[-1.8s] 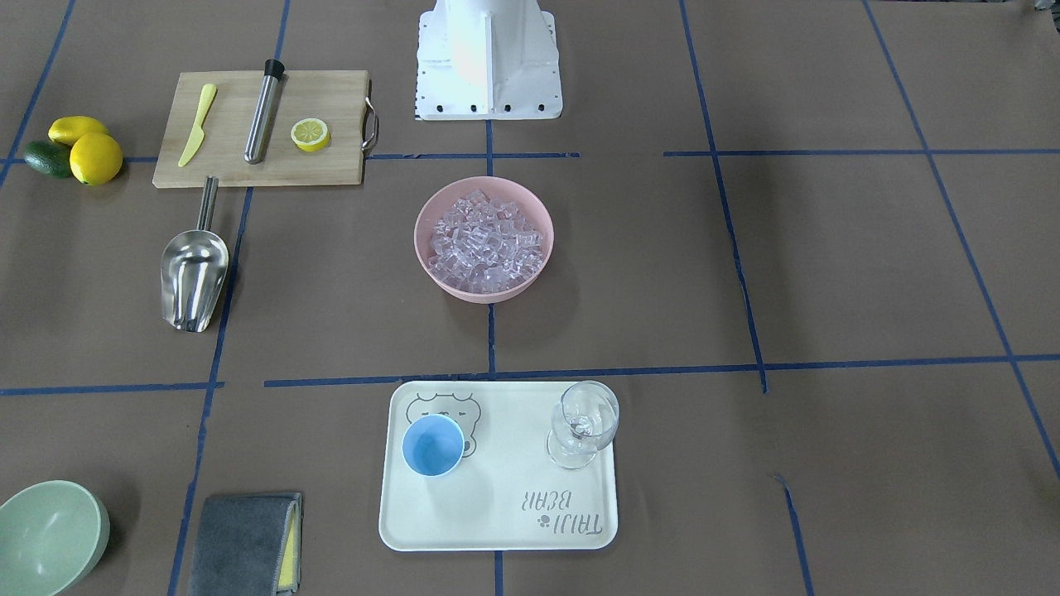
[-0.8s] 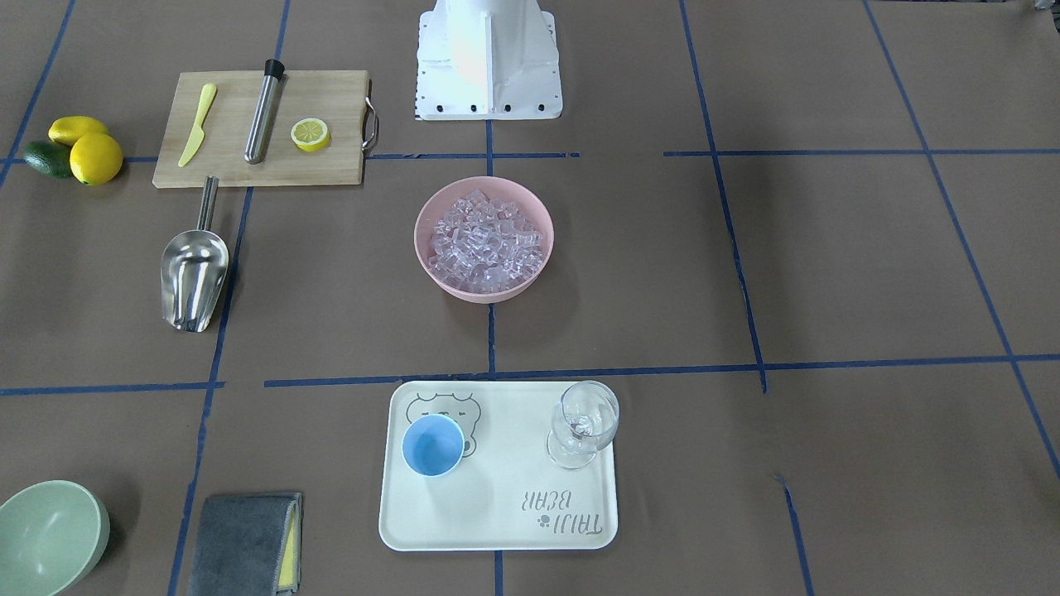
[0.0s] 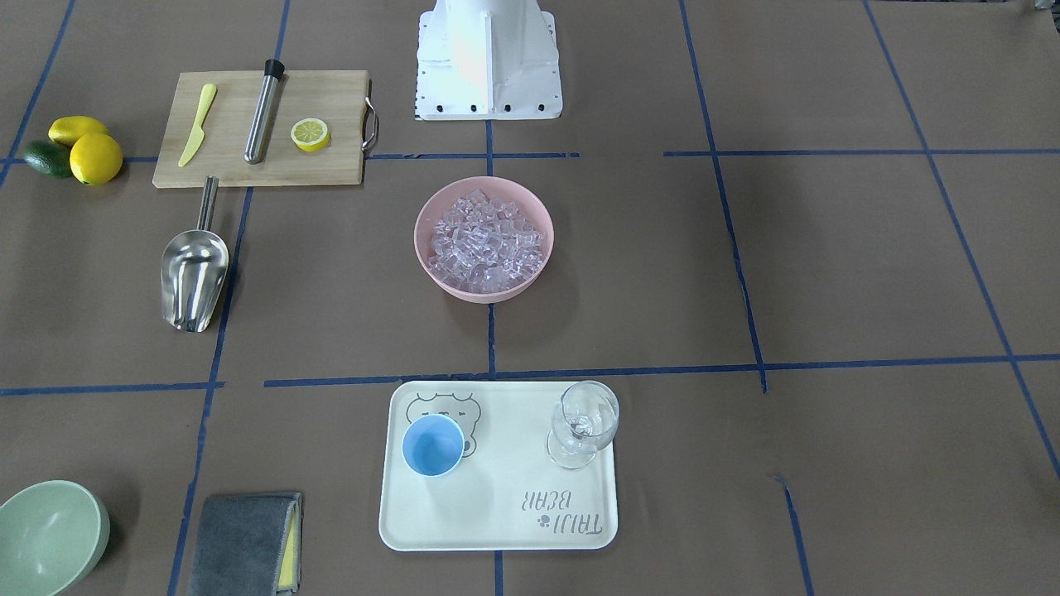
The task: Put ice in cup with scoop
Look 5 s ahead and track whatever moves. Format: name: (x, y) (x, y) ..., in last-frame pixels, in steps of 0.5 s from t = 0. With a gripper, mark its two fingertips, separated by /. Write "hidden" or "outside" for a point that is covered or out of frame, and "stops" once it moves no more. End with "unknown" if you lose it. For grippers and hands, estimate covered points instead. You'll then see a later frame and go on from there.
robot's left gripper: outside outside (1057, 305)/(985, 259) (853, 310)/(808, 252) (692, 293)/(669, 238) (617, 292)/(605, 242) (583, 296)/(571, 247) (576, 294)/(565, 246) stops
robot's right gripper: outside outside outside outside (2, 222)/outside (70, 207)/outside (152, 203)/(89, 213) (218, 198)/(160, 199) (239, 198)/(188, 197) (234, 197)/(204, 196) (216, 198)/(203, 199)

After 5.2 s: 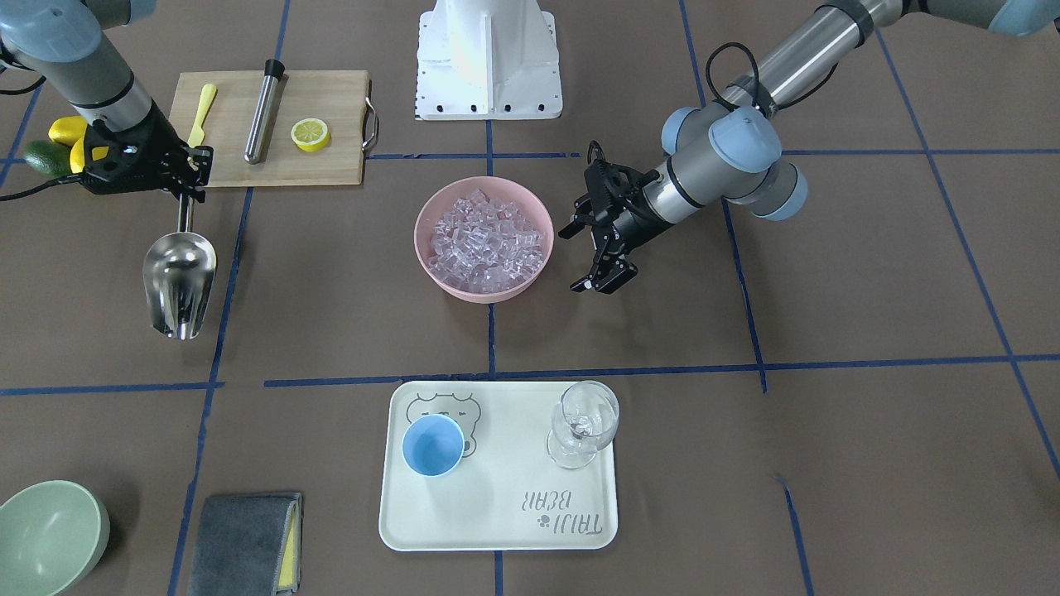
metal scoop: (179, 272) (200, 258) (270, 236) (328, 209) (367, 180) (388, 173) (405, 172) (417, 182) (428, 194) (443, 204) (457, 213)
robot's left gripper: (572, 290)/(560, 242) (569, 288)/(558, 239) (552, 280)/(540, 233) stops
robot's right gripper: (202, 198)/(188, 200) (190, 187)/(175, 191) (245, 171)/(230, 176) (285, 127)/(272, 134) (305, 97)/(293, 104) (328, 91)/(317, 98) (342, 97)/(332, 105) (348, 106)/(339, 115) (370, 131)/(362, 139) (382, 151)/(374, 160) (385, 170)/(378, 178)

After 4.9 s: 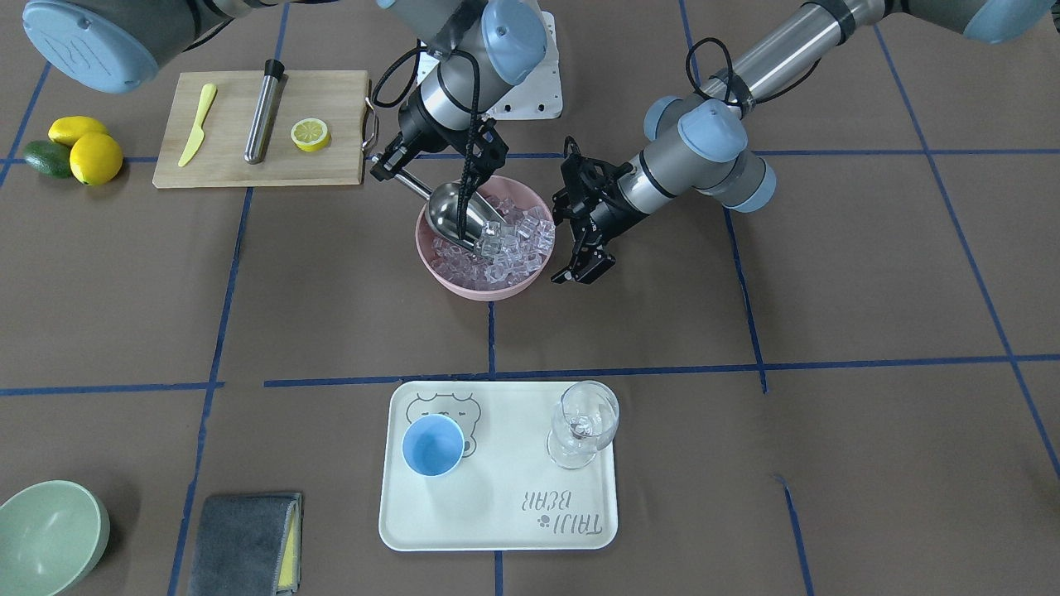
metal scoop: (455, 212) (466, 215) (463, 213) (457, 211) (433, 223) (397, 244) (381, 306) (365, 369) (366, 382) (368, 372) (359, 362)
cluster of clear ice cubes: (489, 242) (496, 239) (492, 236) (487, 233) (459, 247) (419, 272) (398, 335) (378, 399) (377, 410) (380, 400) (378, 391)
single clear ice cube: (545, 247) (555, 250) (564, 243) (573, 236) stops
robot's right gripper: (384, 167)/(377, 175) (387, 177)/(380, 185) (380, 177)/(373, 185) (380, 179)/(372, 188) (367, 176)/(357, 184) (329, 183)/(315, 191) (309, 231)/(293, 237) (320, 273)/(304, 279) (328, 289)/(312, 295) (310, 263)/(294, 270) (289, 256)/(273, 265)

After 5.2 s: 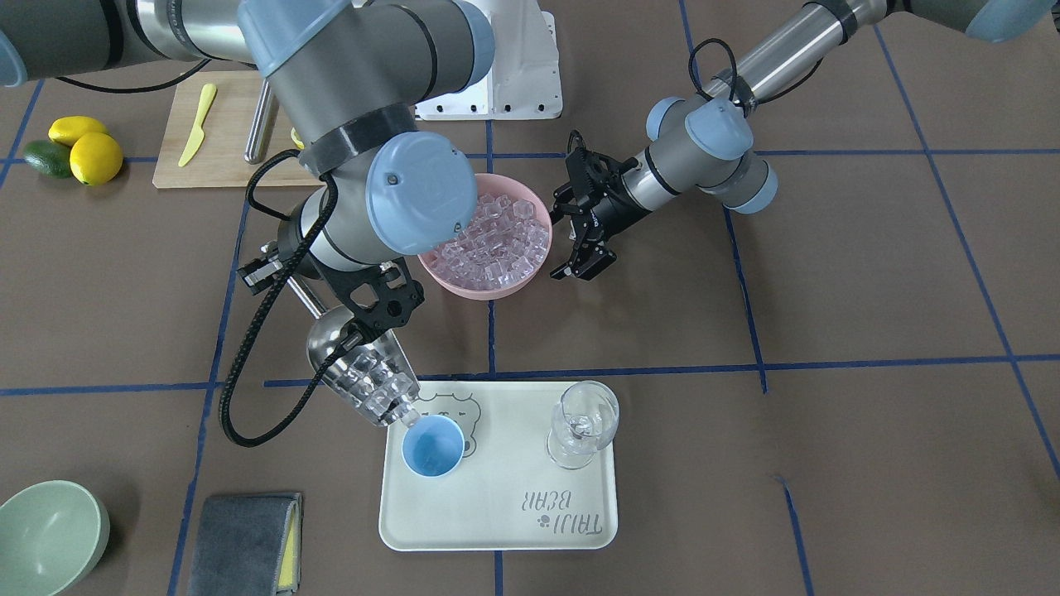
metal scoop: (356, 358) (354, 362) (351, 366) (345, 365) (339, 363) (297, 338) (223, 290) (148, 242) (146, 250) (144, 258) (159, 259)
cluster of clear ice cubes: (378, 387) (408, 419) (437, 449) stops
robot's right gripper: (283, 256)/(268, 266) (272, 266)/(257, 277) (265, 266)/(249, 277) (264, 265)/(249, 277) (264, 262)/(249, 273) (213, 224)/(194, 233) (150, 156)/(130, 160) (154, 136)/(135, 137) (152, 160)/(134, 160) (167, 171)/(152, 170) (203, 184)/(189, 184)

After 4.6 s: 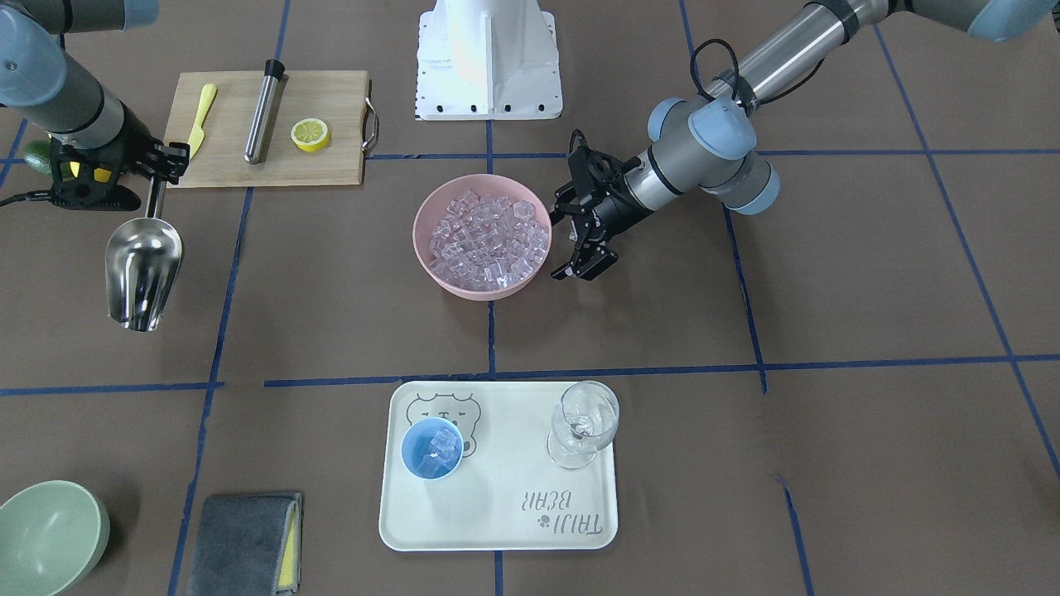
metal scoop: (144, 260) (164, 259) (184, 258) (192, 258) stops
robot's left gripper: (552, 278)/(540, 231) (552, 278)/(541, 232) (553, 279)/(541, 232) (553, 279)/(541, 232) (552, 278)/(541, 232) (553, 279)/(541, 232) (568, 286)/(555, 239) (643, 305)/(626, 254) (775, 353)/(742, 300) (1029, 377)/(963, 329) outside
robot's right gripper: (175, 177)/(160, 176) (208, 184)/(194, 183) (216, 181)/(202, 181) (217, 181)/(204, 181) (223, 186)/(195, 185) (216, 199)/(154, 196) (116, 230)/(43, 234) outside outside outside outside

